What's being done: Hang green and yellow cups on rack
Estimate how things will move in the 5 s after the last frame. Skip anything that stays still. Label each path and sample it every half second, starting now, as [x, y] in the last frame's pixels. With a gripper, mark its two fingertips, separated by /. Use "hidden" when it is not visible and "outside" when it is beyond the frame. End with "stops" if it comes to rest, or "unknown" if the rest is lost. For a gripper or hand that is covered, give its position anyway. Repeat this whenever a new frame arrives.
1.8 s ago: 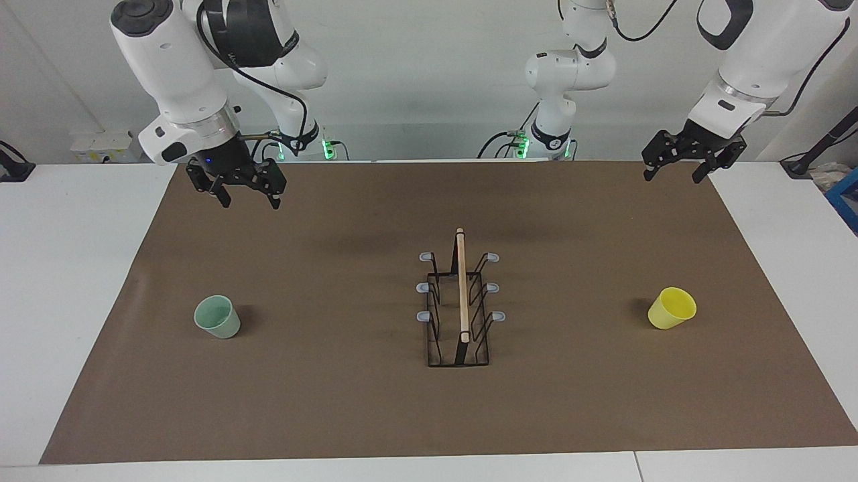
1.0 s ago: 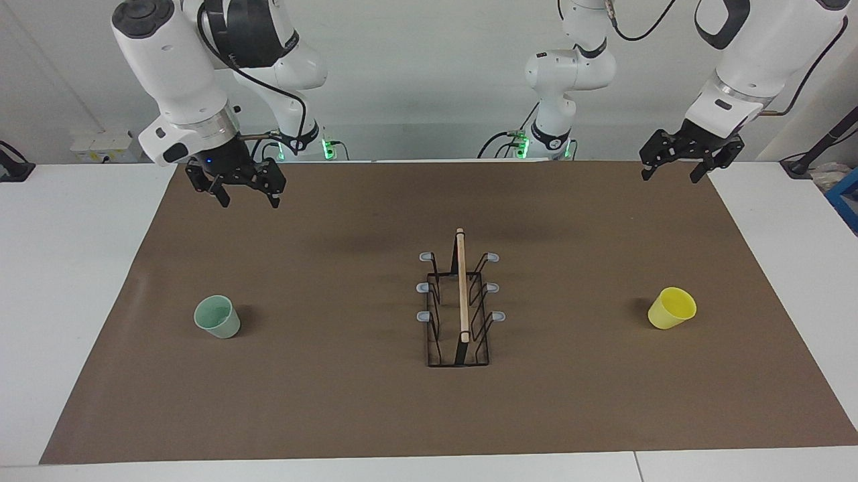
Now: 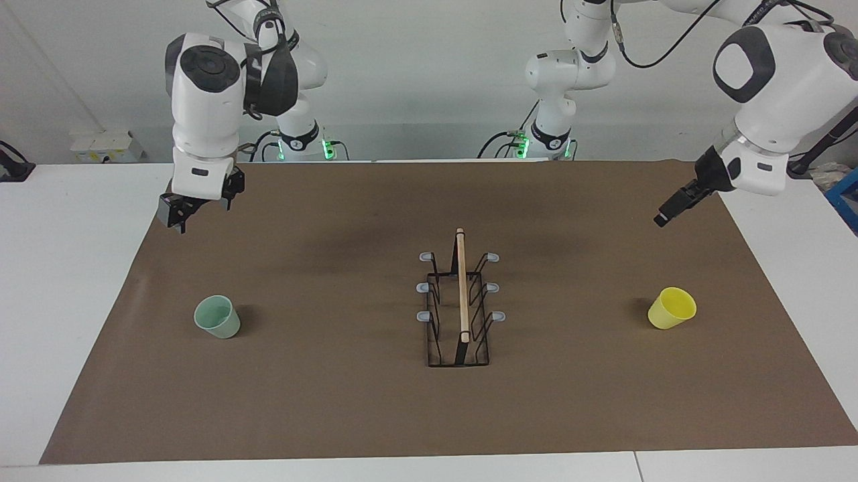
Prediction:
green cup: [217, 316] [217, 316] [217, 316] [217, 316] [217, 316] [216, 316] [211, 314] [206, 313] [204, 309] [204, 300] [230, 283]
yellow cup: [672, 308] [672, 308] [672, 308] [672, 308] [672, 308] [672, 308] [670, 308] [666, 308] [641, 295] [616, 276] [582, 266]
robot's left gripper: [659, 220]/[688, 203] [691, 272]/[697, 240] [713, 317]/[701, 280] [723, 332]/[703, 296] [707, 334]/[684, 300] [684, 325]/[659, 293] [677, 324]/[649, 294] [666, 335]/[640, 308] [653, 328]/[640, 308] [620, 306]/[625, 287] [583, 293]/[596, 273]
robot's right gripper: [181, 226]/[224, 207] [208, 264]/[229, 236] [225, 293]/[229, 262] [249, 312]/[242, 280] [249, 322]/[240, 292] [230, 327]/[221, 298] [223, 328]/[214, 301] [210, 330]/[202, 304] [209, 330]/[202, 310] [207, 319]/[208, 298] [222, 299]/[233, 278]

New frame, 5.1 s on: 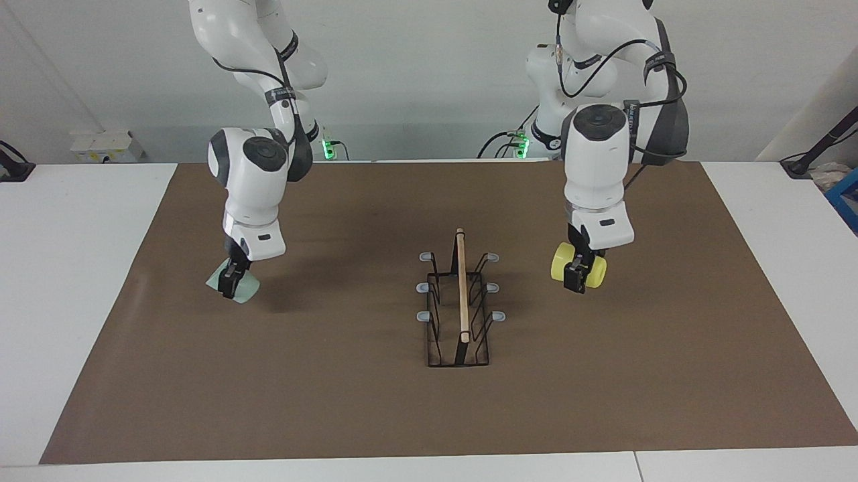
green cup: [233, 281] [268, 262] [291, 246] [303, 216] [298, 190] [346, 207] [394, 226] [423, 242] [432, 251] [431, 254] [429, 259]
yellow cup: [578, 265] [539, 254] [514, 246] [496, 262] [485, 269] stops
robot's left gripper: [580, 292]/[594, 273] [548, 281]/[561, 261] [513, 269]/[528, 251] [498, 267]/[518, 244] [490, 262]/[515, 238] [517, 255]/[547, 233] [579, 245]/[615, 229] [641, 227]/[682, 218] [682, 197]/[727, 195] [682, 185]/[727, 186] [682, 184]/[728, 186]
robot's right gripper: [226, 296]/[238, 276] [256, 279]/[276, 259] [285, 262]/[307, 239] [304, 233]/[323, 206] [296, 205]/[316, 179] [342, 214]/[359, 189] [409, 233]/[426, 209] [426, 259]/[441, 236] [429, 264]/[444, 240] stops

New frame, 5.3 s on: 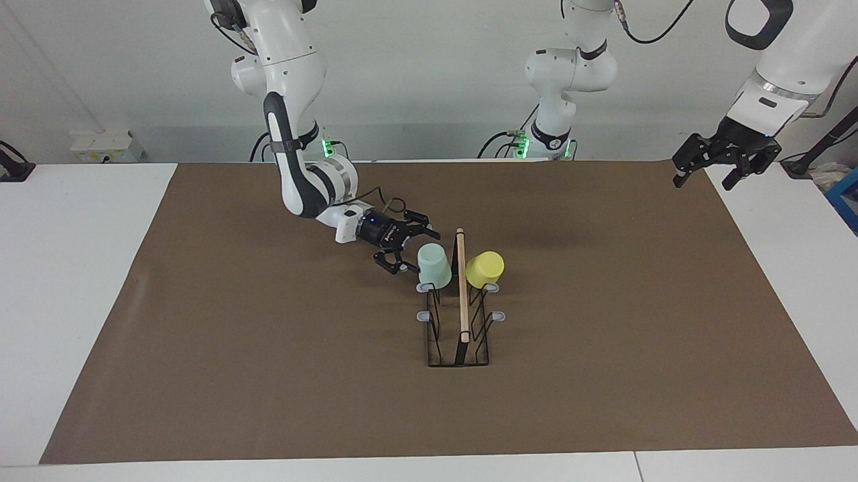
robot's left gripper: [678, 183]/[724, 185] [668, 179]/[716, 182] [666, 178]/[714, 181] [651, 179]/[697, 181] [643, 179]/[689, 180] stops
robot's right gripper: [420, 269]/[440, 238] [406, 271]/[429, 242] [394, 250]/[419, 223] [329, 266]/[355, 238] [312, 266]/[335, 236] [282, 255]/[301, 221] [259, 244]/[282, 209] [229, 226]/[264, 198] [219, 210]/[264, 199] [209, 204]/[256, 201] [211, 210]/[258, 207]

